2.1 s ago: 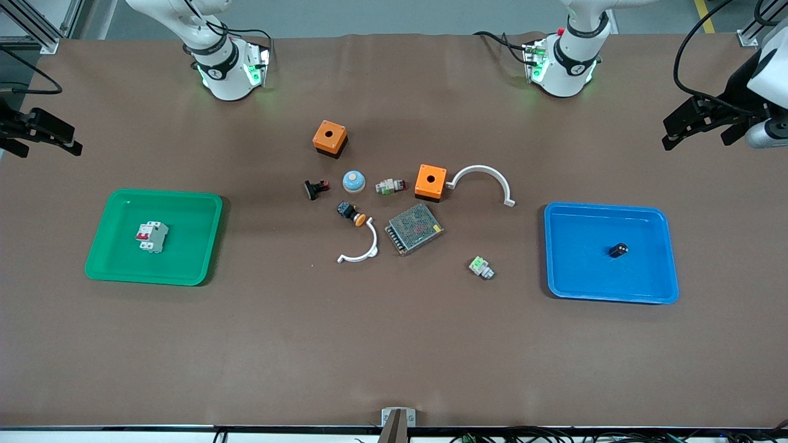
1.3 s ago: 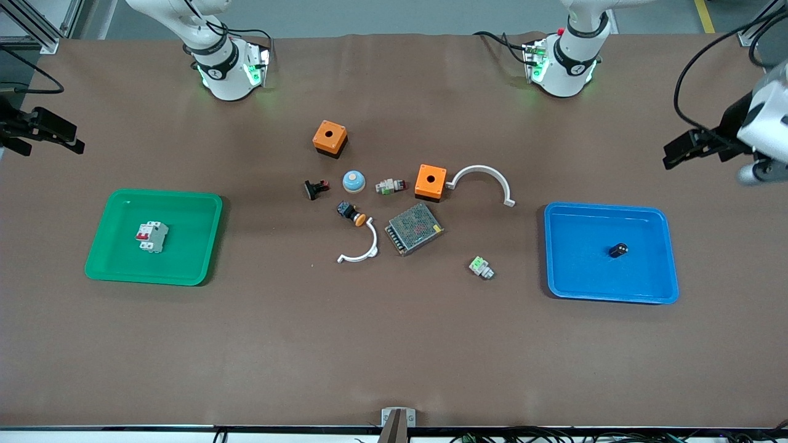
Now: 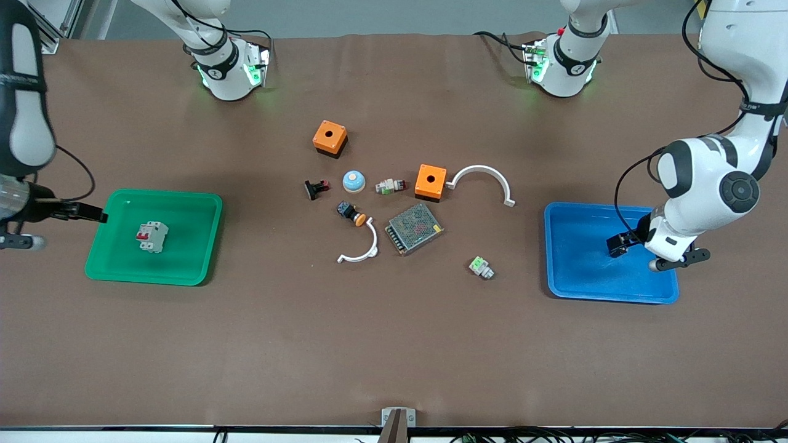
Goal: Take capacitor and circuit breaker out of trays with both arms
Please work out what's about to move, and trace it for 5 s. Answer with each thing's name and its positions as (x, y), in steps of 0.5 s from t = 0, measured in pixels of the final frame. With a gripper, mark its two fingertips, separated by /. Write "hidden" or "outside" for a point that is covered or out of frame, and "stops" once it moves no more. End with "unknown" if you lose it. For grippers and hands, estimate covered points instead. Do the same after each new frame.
white and red circuit breaker: (151, 236) (151, 236) (151, 236) (155, 237) (162, 237) (205, 237) (257, 235) (309, 234) (325, 238) stops
small black capacitor: (618, 250) (618, 250) (618, 250) (597, 249) (539, 236) (513, 233) (493, 232) (474, 230) (477, 225) stops
robot's left gripper: (611, 248)/(638, 240) (607, 251)/(626, 246) (610, 254)/(620, 251) (600, 258)/(611, 255) (536, 242)/(547, 237) (494, 227)/(504, 221) (474, 226)/(484, 220) (468, 230)/(486, 219) (482, 252)/(516, 241) (552, 257)/(595, 249) (630, 239)/(680, 232)
robot's right gripper: (69, 216)/(104, 218) (105, 229)/(137, 231) (128, 238)/(158, 241) (142, 238)/(164, 241) (158, 239)/(170, 240) (200, 238)/(214, 238) (292, 236)/(305, 238) (315, 233)/(328, 234) (322, 235)/(334, 237) (307, 237)/(336, 243) (211, 245)/(250, 247)

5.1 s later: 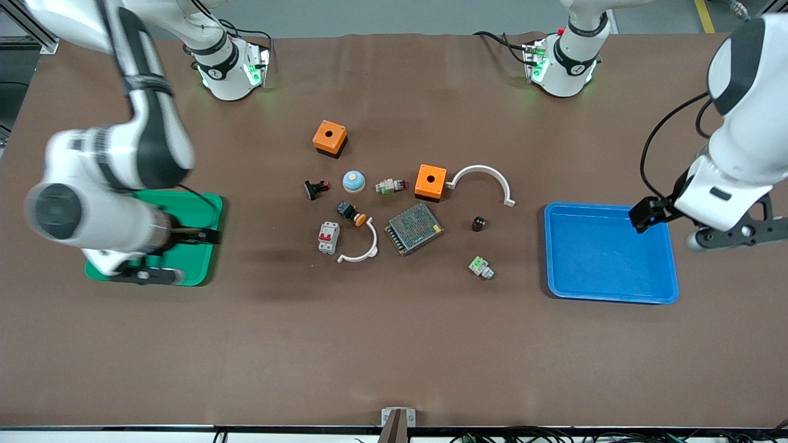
robot's left gripper: (640, 229)/(691, 222) (666, 182)/(723, 178) (672, 150)/(727, 147) (664, 133)/(718, 130) (658, 136)/(712, 134) (668, 136)/(721, 134) stops
robot's right gripper: (176, 238)/(215, 240) (81, 219)/(122, 222) (60, 221)/(104, 224) (50, 203)/(94, 207) (51, 178)/(95, 181) (43, 162)/(90, 163) (38, 148)/(86, 148) (34, 149)/(83, 149) (27, 157)/(76, 157) (32, 160)/(81, 160) (32, 162)/(81, 162)

